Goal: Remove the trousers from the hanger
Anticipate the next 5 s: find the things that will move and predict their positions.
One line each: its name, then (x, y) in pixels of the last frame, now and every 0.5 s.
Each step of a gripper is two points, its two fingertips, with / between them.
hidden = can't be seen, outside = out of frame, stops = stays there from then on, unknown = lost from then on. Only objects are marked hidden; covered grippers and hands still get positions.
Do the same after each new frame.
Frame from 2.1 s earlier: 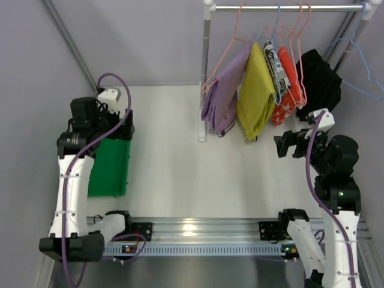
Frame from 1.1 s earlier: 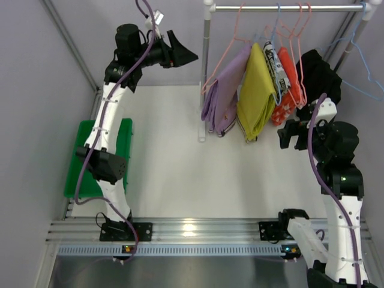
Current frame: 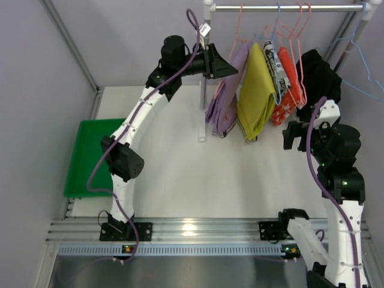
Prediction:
purple trousers: (227, 92) (234, 82) (236, 74) (232, 65) (226, 74) (217, 95) (205, 100) (199, 100) (205, 101) (206, 104) (218, 101)
pink wire hanger: (233, 57) (240, 51) (238, 45) (233, 37) (227, 44) (216, 65) (202, 73) (198, 76) (198, 74) (205, 72) (215, 66)
robot's left gripper: (234, 71)/(238, 71) (239, 70)/(240, 70) (238, 63)/(238, 63) (235, 53)/(235, 53) (227, 64)/(228, 64) (214, 88)/(214, 88) (201, 95)/(201, 95) (197, 98)/(197, 99) (186, 92)/(199, 96) (143, 112)/(166, 119) (164, 131)/(182, 142)
robot's right gripper: (284, 131)/(311, 127) (285, 131)/(312, 128) (284, 134)/(312, 130) (283, 133)/(310, 129) (281, 124)/(307, 120) (259, 95)/(277, 92) (198, 78)/(211, 77) (180, 74)/(187, 76) (183, 75)/(183, 75) (195, 63)/(195, 63) (202, 56)/(202, 57)

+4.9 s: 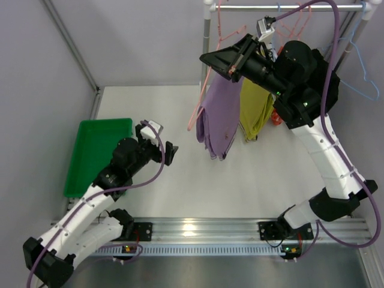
purple trousers: (219, 103) (216, 98) (218, 98) (220, 98) (222, 96) (218, 97) (214, 97) (194, 104) (184, 74) (119, 73) (84, 106)
pink wire hanger: (215, 66) (215, 65) (216, 64) (217, 63) (218, 62) (215, 64) (214, 68) (219, 87) (215, 107) (222, 113) (226, 115)
robot's left gripper: (159, 136)/(177, 147) (183, 126)/(200, 141) (179, 112)/(199, 125) (192, 111)/(211, 126) (190, 104)/(211, 119) (190, 92)/(210, 104) (194, 91)/(194, 91) (173, 81)/(173, 81) (160, 42)/(160, 42) (86, 8)/(86, 8) (52, 66)/(52, 66)
robot's right gripper: (201, 56)/(201, 57) (201, 56)/(202, 56) (201, 55)/(201, 55) (203, 53)/(203, 53) (204, 50)/(204, 50) (202, 53)/(202, 53) (203, 59)/(203, 59) (206, 91)/(206, 91) (205, 114)/(205, 114) (210, 124)/(210, 124) (214, 127)/(214, 127)

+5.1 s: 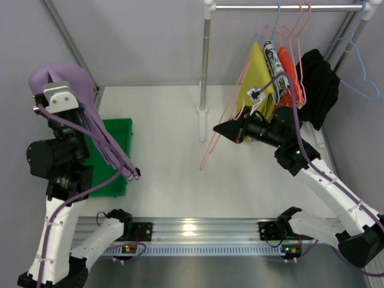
purple trousers: (79, 114) (62, 135) (73, 150) (110, 151) stops
pink wire hanger: (227, 115) (224, 117) (222, 118) (223, 117) (227, 116) (230, 117) (234, 119) (229, 117) (229, 113) (231, 110) (231, 97)
robot's left gripper: (52, 72)/(52, 72) (26, 98)/(26, 98) (45, 108)/(45, 108) (82, 111)/(83, 111) (99, 136)/(100, 136) (102, 144)/(122, 153) (131, 112)/(146, 127) (193, 124)/(198, 136) (222, 136)/(225, 142) (227, 139)/(227, 139) (230, 132)/(230, 132)
robot's right gripper: (214, 127)/(214, 127) (212, 129)/(212, 129) (209, 129)/(210, 129) (210, 128)/(210, 128) (214, 130)/(214, 129) (218, 130)/(218, 130) (223, 137)/(223, 137) (218, 130)/(218, 129) (217, 123)/(217, 123) (218, 120)/(218, 120) (223, 117)/(236, 110)

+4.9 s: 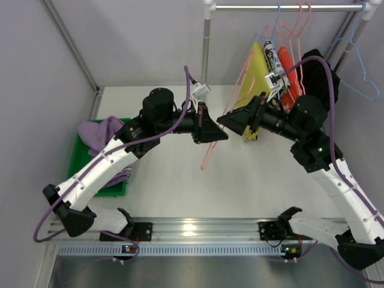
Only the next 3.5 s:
pink wire hanger: (230, 108) (232, 70) (234, 51) (231, 42) (227, 42) (227, 46) (229, 51) (226, 48)
robot's left gripper: (228, 136)/(228, 137) (237, 96)/(237, 96) (246, 63)/(246, 63) (238, 57)/(238, 57) (234, 56)/(234, 56) (227, 68)/(239, 63) (206, 68)/(222, 68) (135, 109)/(157, 112)
robot's right gripper: (218, 118)/(227, 113) (250, 114)/(268, 106) (267, 108)/(287, 103) (267, 108)/(287, 104) (265, 106)/(284, 103) (264, 107)/(284, 104) (261, 114)/(282, 109) (253, 124)/(275, 118)

